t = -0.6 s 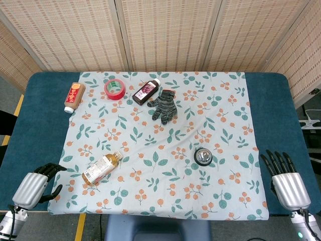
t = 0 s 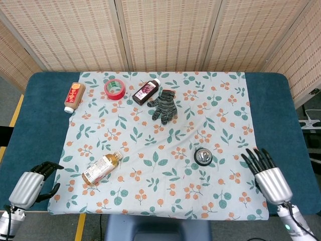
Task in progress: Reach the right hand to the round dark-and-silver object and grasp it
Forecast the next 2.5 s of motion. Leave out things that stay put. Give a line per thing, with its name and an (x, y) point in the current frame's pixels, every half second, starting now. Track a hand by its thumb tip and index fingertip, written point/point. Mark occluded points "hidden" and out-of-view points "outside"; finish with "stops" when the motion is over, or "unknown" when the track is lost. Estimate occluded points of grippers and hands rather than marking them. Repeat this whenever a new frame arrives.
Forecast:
right five-fingered robot hand: (256, 180)/(242, 155) (217, 165)/(202, 149) (209, 160)/(199, 145) (209, 159)/(197, 144) (206, 162)/(194, 147) (231, 165)/(216, 146)

